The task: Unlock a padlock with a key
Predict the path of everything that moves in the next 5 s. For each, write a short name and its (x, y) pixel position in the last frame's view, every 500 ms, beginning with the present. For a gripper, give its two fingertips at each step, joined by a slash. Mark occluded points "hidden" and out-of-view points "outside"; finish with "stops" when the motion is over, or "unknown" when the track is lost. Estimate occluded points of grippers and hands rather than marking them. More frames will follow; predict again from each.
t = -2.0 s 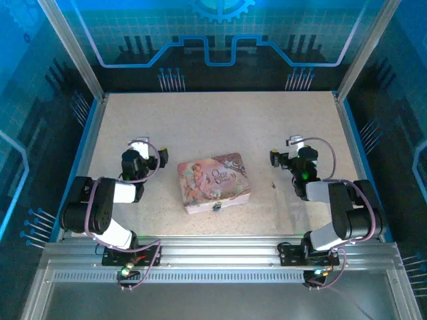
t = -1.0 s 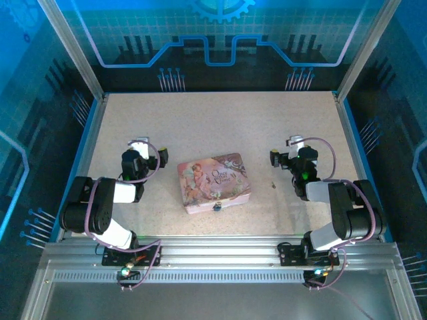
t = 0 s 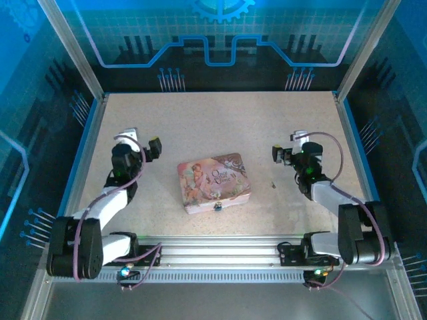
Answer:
pink illustrated tin box: (214, 183) (214, 183) (214, 183) (214, 182) (215, 179) (214, 174) (210, 164) (211, 161) stops
small blue padlock: (218, 207) (217, 207) (219, 207) (217, 207) (216, 203) (213, 197) (205, 186) (203, 182) stops
robot's left gripper: (128, 140)/(152, 136) (137, 149)/(157, 139) (159, 171)/(177, 161) (175, 186)/(192, 177) (182, 187)/(199, 178) (182, 172)/(200, 164) (179, 156)/(197, 148) (180, 151)/(199, 143) (173, 140)/(191, 133) (169, 155)/(187, 148) (169, 157)/(186, 150)
robot's right gripper: (281, 145)/(304, 145) (274, 147)/(296, 148) (248, 166)/(268, 165) (235, 179)/(254, 178) (231, 180)/(249, 179) (229, 176)/(247, 176) (224, 173)/(241, 173) (226, 170)/(244, 170) (250, 168)/(269, 169) (268, 177)/(281, 179) (271, 185)/(281, 187)

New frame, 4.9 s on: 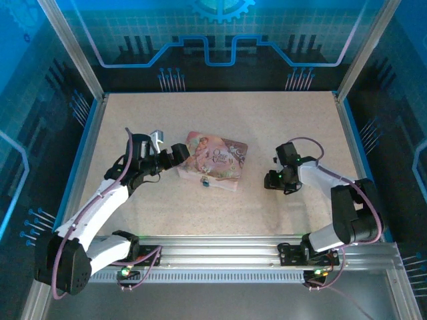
small metal key: hidden hidden hidden hidden hidden hidden hidden hidden hidden (230, 154) (212, 158)
robot's left gripper: (168, 157)/(186, 149) (169, 158)/(187, 150) (170, 158)/(187, 151) (170, 158)/(187, 151) (170, 158)/(187, 151) (170, 158)/(187, 151) (170, 158)/(187, 151) (176, 156)/(191, 148) (198, 155)/(208, 145) (200, 158)/(206, 140) (204, 159)/(206, 146)
robot's right gripper: (270, 185)/(281, 186) (270, 184)/(277, 185) (270, 184)/(275, 184) (271, 185)/(277, 185) (272, 186)/(278, 186) (274, 188)/(277, 188) (276, 187)/(276, 187) (265, 174)/(266, 174) (248, 162)/(248, 162) (234, 156)/(234, 156) (219, 154)/(219, 154)

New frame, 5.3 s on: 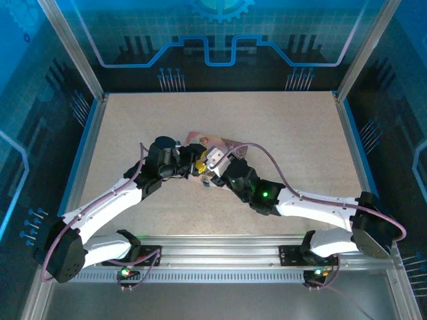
small metal key: (202, 161) (202, 160) (202, 160) (207, 158) (210, 157) (213, 156) (216, 155) stops
robot's left gripper: (205, 159)/(207, 149) (206, 156)/(206, 151) (205, 154)/(206, 153) (205, 150)/(206, 150) (209, 143)/(209, 143) (213, 147)/(213, 147) stops
robot's right gripper: (215, 154)/(215, 154) (215, 154)/(215, 154) (215, 155)/(215, 155) (214, 159)/(221, 152) (222, 154)/(230, 148) (219, 157)/(222, 153) (216, 160)/(218, 158) stops

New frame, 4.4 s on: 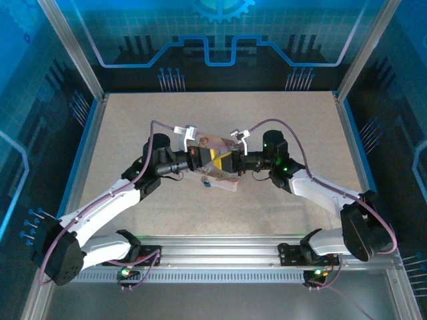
small metal key: (218, 156) (217, 156) (216, 158) (216, 162) (215, 166) (216, 167) stops
robot's left gripper: (214, 149)/(214, 149) (214, 149)/(214, 149) (214, 149)/(214, 150) (200, 150)/(211, 152) (190, 175)/(203, 176) (193, 177)/(206, 178) (195, 177)/(208, 179) (198, 177)/(210, 179) (199, 178)/(210, 180) stops
robot's right gripper: (215, 160)/(215, 159) (215, 161)/(216, 160) (215, 161)/(216, 161) (218, 165)/(219, 165) (218, 167)/(219, 167) (221, 170)/(222, 170) stops

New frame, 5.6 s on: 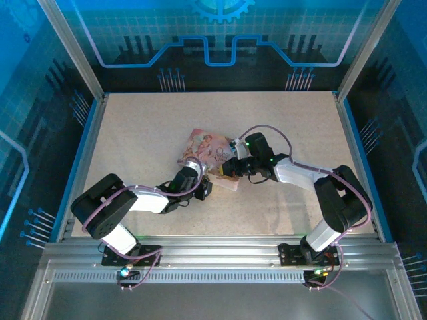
small metal key: (218, 167) (218, 167) (218, 167) (219, 167) (219, 167) (221, 166) (228, 166) (233, 181) (230, 189) (226, 188) (223, 187)
robot's left gripper: (203, 179)/(210, 181) (203, 178)/(211, 181) (204, 178)/(211, 180) (205, 177)/(212, 179) (206, 177)/(212, 179) (208, 179)/(213, 180) (212, 181)/(216, 181) stops
robot's right gripper: (222, 169)/(223, 169) (222, 169)/(223, 169) (222, 169)/(223, 169) (222, 169)/(223, 169) (223, 168)/(223, 168) (224, 168)/(224, 169) (234, 163)/(234, 163) (236, 183)/(237, 182) (233, 189)/(233, 189) (229, 190)/(229, 190) (227, 188)/(227, 188)

